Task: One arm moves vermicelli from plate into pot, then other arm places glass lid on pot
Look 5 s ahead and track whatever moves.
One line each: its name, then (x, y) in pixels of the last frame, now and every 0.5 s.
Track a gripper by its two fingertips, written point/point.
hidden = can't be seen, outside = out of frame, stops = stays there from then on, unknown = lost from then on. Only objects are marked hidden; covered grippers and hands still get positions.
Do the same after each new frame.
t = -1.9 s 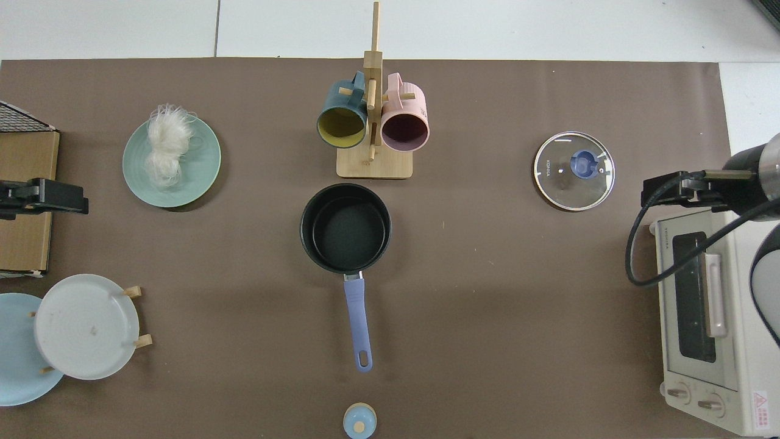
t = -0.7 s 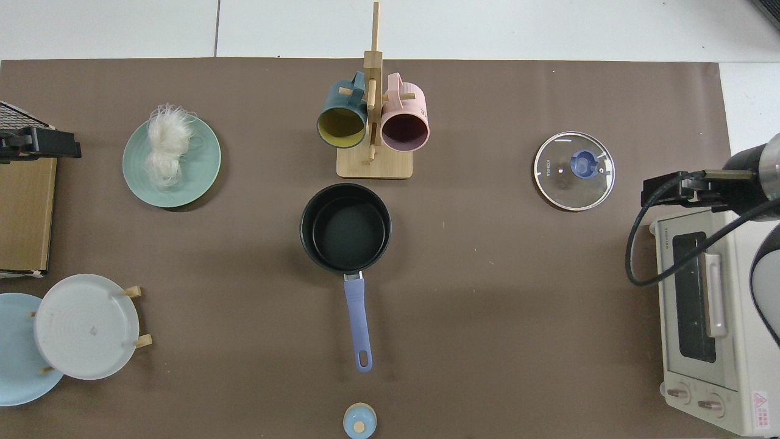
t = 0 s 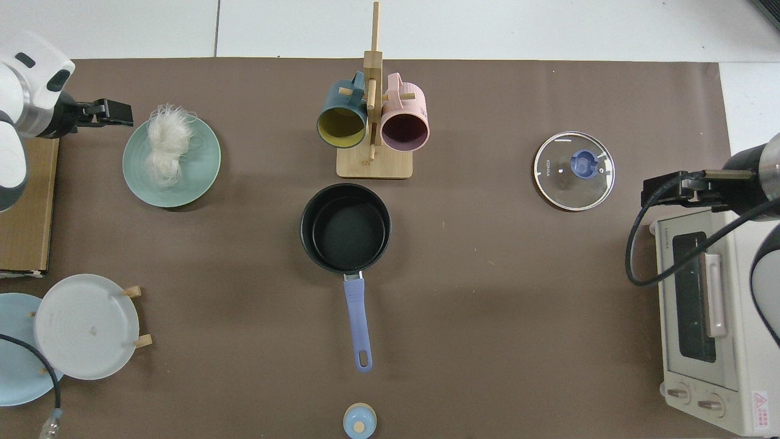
white vermicelli bundle: (167, 145) (167, 145) (167, 145) (167, 145) (144, 132) (147, 142) (291, 214) (331, 227) (356, 233) stops
robot's left gripper: (137, 124)/(87, 129) (182, 142)/(138, 147) (196, 141)/(155, 146) (183, 141)/(164, 143) (157, 127)/(139, 129) (160, 157)/(137, 161) (312, 203)/(292, 207) (354, 219)/(337, 223) (367, 226)/(352, 230) (358, 207)/(314, 219) (247, 188)/(189, 198)
robot's right gripper: (715, 206)/(649, 200) (715, 206)/(649, 200) (715, 206)/(649, 200) (715, 206)/(649, 200) (715, 206)/(649, 200) (715, 206)/(648, 201) (719, 205)/(652, 201) (664, 145)/(605, 144) (620, 130)/(571, 131) (600, 149)/(558, 152) (604, 158)/(562, 161)

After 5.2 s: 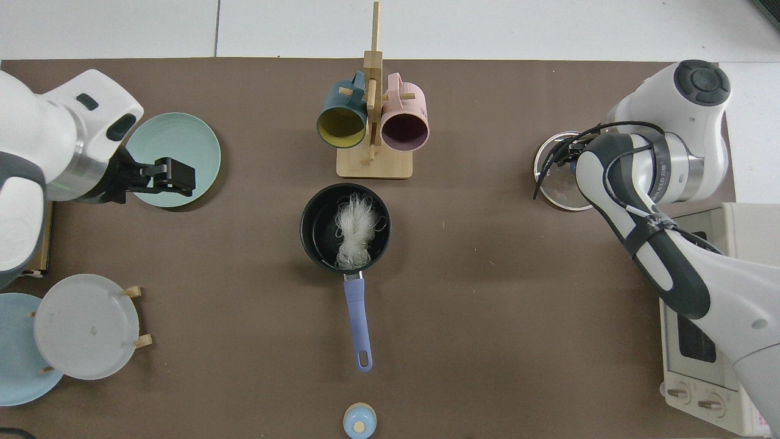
glass lid with blue knob: (574, 171) (574, 173) (569, 169) (526, 204) (410, 249) (376, 245) hidden hidden hidden hidden hidden
robot's left gripper: (189, 190)/(126, 197) (132, 192)/(69, 195) (123, 193)/(60, 195) stops
robot's right gripper: (604, 160)/(562, 162) (599, 162)/(571, 163) (597, 156)/(567, 159) (559, 190)/(522, 194) (441, 239)/(403, 240) (381, 236)/(348, 234) (363, 239)/(331, 237) (369, 228)/(337, 226) stops

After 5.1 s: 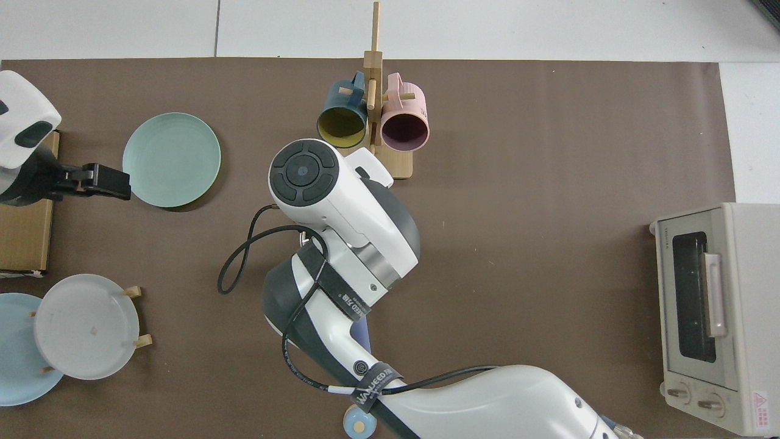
robot's right gripper: (364, 226)/(333, 223) (364, 224)/(333, 221) (363, 221)/(332, 219) (364, 217)/(333, 215) (364, 217)/(332, 215) (371, 215)/(322, 212) (376, 207)/(325, 204) (446, 191)/(383, 184) (588, 196)/(516, 192) (678, 194)/(611, 191) (705, 214)/(644, 208)

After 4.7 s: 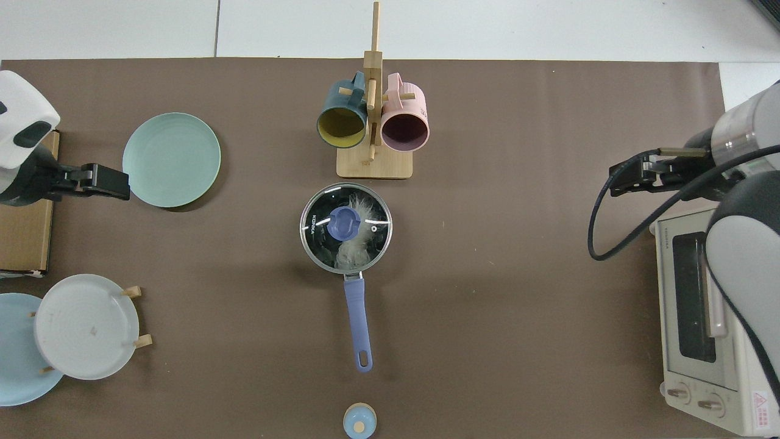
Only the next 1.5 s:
robot's right gripper: (699, 201)/(634, 195) (706, 223)/(646, 218) stops

